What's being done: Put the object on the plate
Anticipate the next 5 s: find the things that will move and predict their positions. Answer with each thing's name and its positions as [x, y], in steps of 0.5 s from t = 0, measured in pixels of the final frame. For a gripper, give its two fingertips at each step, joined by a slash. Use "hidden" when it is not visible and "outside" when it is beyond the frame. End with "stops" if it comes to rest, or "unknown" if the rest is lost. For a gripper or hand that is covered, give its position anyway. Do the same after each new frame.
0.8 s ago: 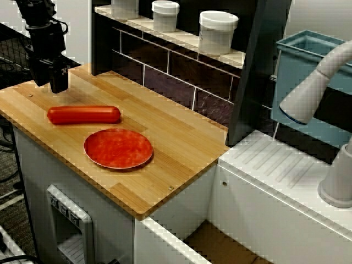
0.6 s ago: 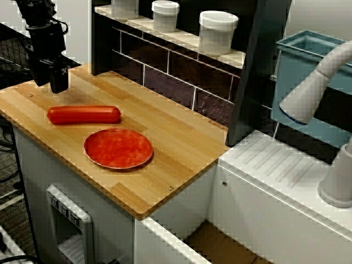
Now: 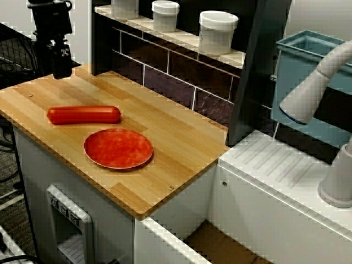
red toy sausage: [84, 115] [84, 115] [84, 115] [84, 115] [84, 114] [83, 110] [81, 100] [87, 98] [92, 96] [102, 109] [113, 122]
black robot gripper: [63, 77]/[48, 70] [62, 94]/[55, 79] [67, 95]/[69, 79] [75, 104]/[79, 89] [80, 116]/[83, 103] [82, 121]/[84, 112] [80, 111]/[82, 102] [84, 109]/[87, 100] [89, 108]/[91, 98] [94, 120]/[98, 107] [99, 131]/[104, 116]

